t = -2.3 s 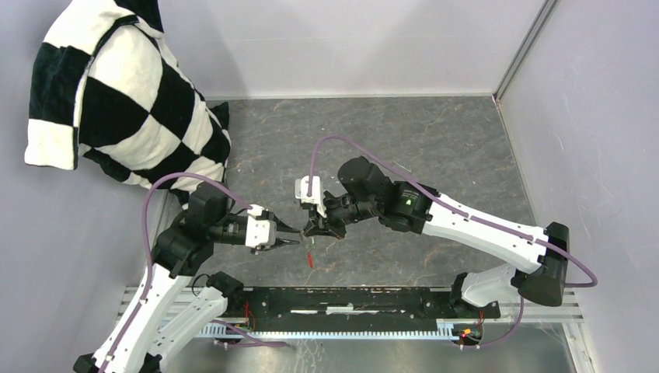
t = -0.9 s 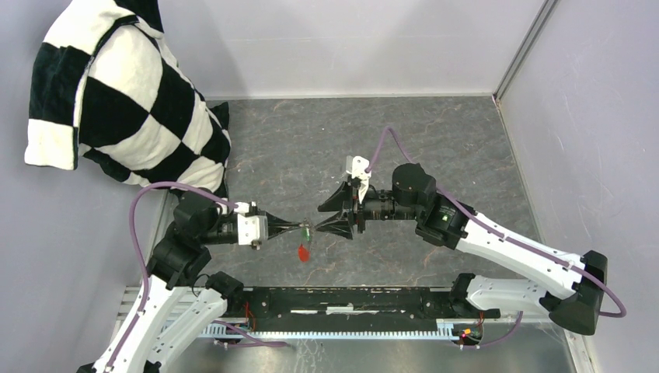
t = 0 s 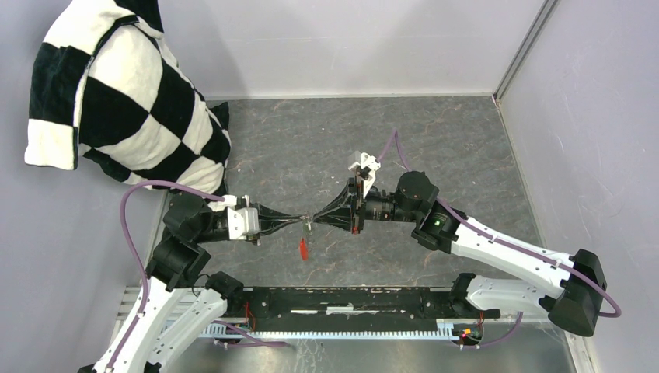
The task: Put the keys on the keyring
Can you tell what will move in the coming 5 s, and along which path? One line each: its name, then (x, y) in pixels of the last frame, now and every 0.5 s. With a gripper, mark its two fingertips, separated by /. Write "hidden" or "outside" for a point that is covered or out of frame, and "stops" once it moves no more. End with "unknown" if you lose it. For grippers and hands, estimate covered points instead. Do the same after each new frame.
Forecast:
robot's right gripper: (314, 218)/(314, 218) (318, 228)/(320, 208) (306, 236)/(309, 218) (309, 219)/(309, 218) (313, 222)/(313, 222) (315, 231)/(315, 230) (314, 232)/(320, 209) (308, 228)/(309, 212) stops

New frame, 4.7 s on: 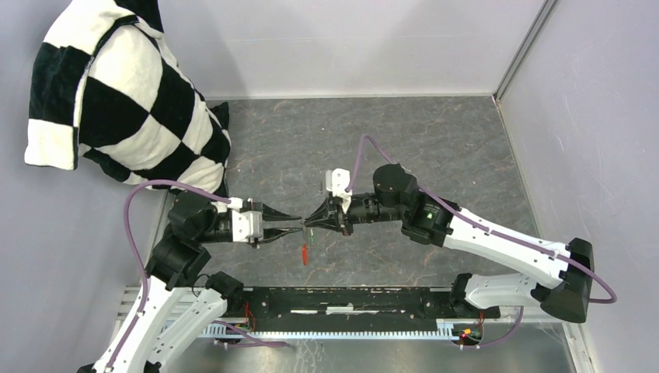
metal keyring with red handle: (305, 244) (308, 247) (304, 247) (304, 244) (306, 238) (307, 230) (308, 230) (308, 231) (308, 235) stops
green-headed key: (311, 235) (312, 237) (308, 236) (307, 233) (309, 227) (311, 219) (312, 221) stops
robot's left gripper: (302, 219)/(303, 226) (303, 221)/(303, 229) (301, 224)/(301, 228) (299, 228)/(299, 228) (302, 220)/(302, 220) (305, 212)/(305, 212) (306, 210)/(306, 210) (306, 212)/(306, 212) stops
robot's right gripper: (305, 221)/(305, 221) (305, 227)/(305, 227) (300, 226)/(300, 226) (299, 232)/(299, 226) (319, 223)/(322, 201) (312, 219)/(314, 205) (315, 214)/(315, 212) (314, 222)/(315, 215) (313, 215)/(312, 188) (309, 219)/(307, 205) (306, 213)/(306, 213)

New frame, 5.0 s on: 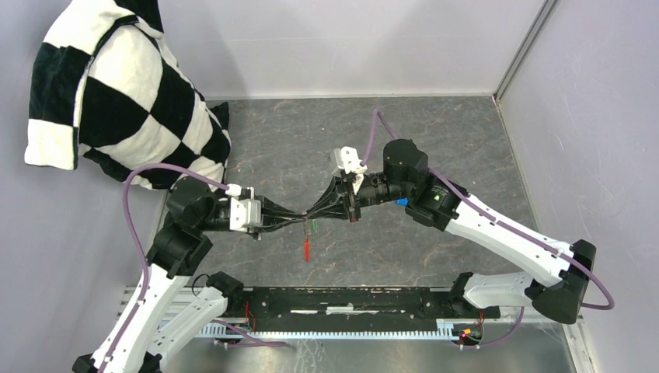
robot's right gripper: (307, 214)/(307, 214) (310, 223)/(310, 223) (306, 222)/(306, 222) (304, 226)/(304, 208) (319, 215)/(324, 190) (313, 210)/(316, 190) (313, 202)/(313, 202) (316, 206)/(316, 206) (315, 212)/(316, 211) (321, 218)/(322, 194) (311, 216)/(310, 203)

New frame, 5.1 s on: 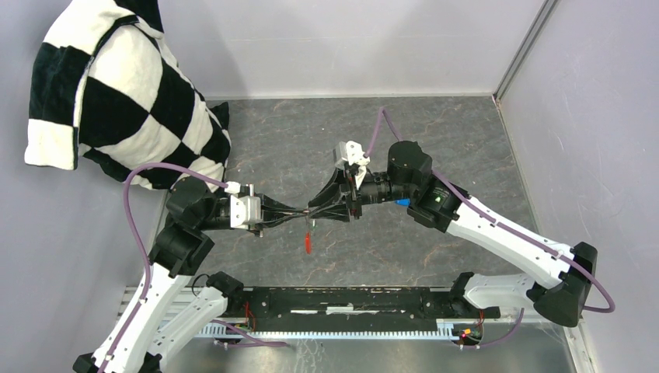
metal keyring with red handle: (308, 232) (312, 235) (309, 240) (306, 237) (310, 234) (314, 225) (314, 224) (311, 226) (296, 226) (300, 228) (306, 230)
robot's right gripper: (310, 214)/(309, 205) (312, 211)/(312, 211) (309, 218)/(309, 218) (305, 220)/(305, 220) (320, 208)/(322, 195) (317, 217)/(319, 199) (316, 203)/(316, 203) (320, 205)/(320, 205) (317, 208)/(317, 208) (315, 216)/(315, 204) (318, 212)/(317, 198)

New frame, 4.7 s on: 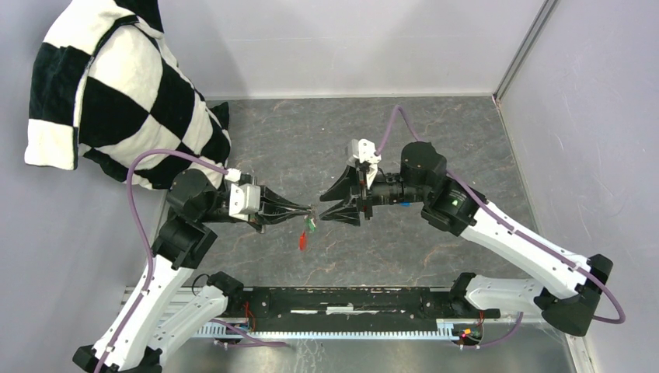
metal keyring with red handle: (306, 229) (307, 231) (304, 230) (307, 233) (311, 237) (310, 236) (313, 209) (313, 193) (313, 191) (313, 181) (315, 178)
green-headed key: (312, 223) (312, 225) (310, 225) (312, 228) (315, 232) (312, 229) (312, 200) (314, 186) (314, 187) (317, 177) (320, 167)
robot's left gripper: (311, 210)/(311, 210) (310, 211)/(310, 211) (310, 210)/(310, 210) (311, 210)/(311, 216) (311, 218)/(311, 218) (310, 220)/(310, 220) (310, 187)/(310, 187) (307, 171)/(307, 171) (305, 168)/(305, 168) (289, 159)/(305, 196) (271, 203)/(282, 237)
robot's right gripper: (320, 216)/(320, 199) (314, 210)/(313, 201) (312, 210)/(312, 210) (314, 208)/(314, 208) (312, 216)/(312, 216) (317, 220)/(321, 189) (330, 222)/(343, 189) (321, 224)/(336, 191) (305, 211)/(320, 186) (308, 196)/(308, 196) (314, 190)/(314, 190)

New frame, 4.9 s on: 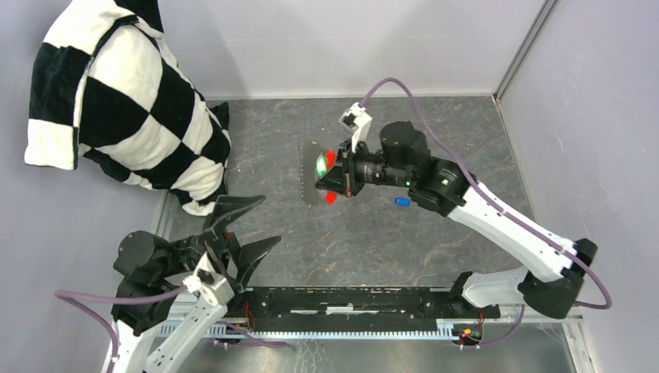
metal keyring with red handle: (316, 174) (306, 201) (306, 207) (306, 203) (306, 197) (313, 207) (316, 215) (317, 216) (312, 223) (308, 234) (307, 239)
green-headed key: (321, 165) (311, 184) (313, 191) (313, 189) hidden (304, 217) (306, 226) (307, 229) (309, 247) (312, 270) (314, 270)
robot's left gripper: (267, 197)/(281, 234) (300, 223)/(294, 240) (305, 232)/(304, 236) (304, 236)/(304, 236) (299, 219)/(299, 219) (307, 208)/(307, 208) (308, 209)/(308, 209) (307, 212)/(307, 212) (306, 211)/(306, 228) (298, 211)/(298, 240) (303, 216)/(303, 229)
robot's right gripper: (316, 184)/(316, 184) (308, 210)/(308, 210) (307, 217)/(307, 217) (305, 217)/(311, 216) (326, 232)/(332, 207) (324, 236)/(326, 193) (304, 226)/(305, 206) (303, 213)/(303, 212) (304, 210)/(304, 210) (312, 217)/(312, 217) (309, 226)/(309, 226)

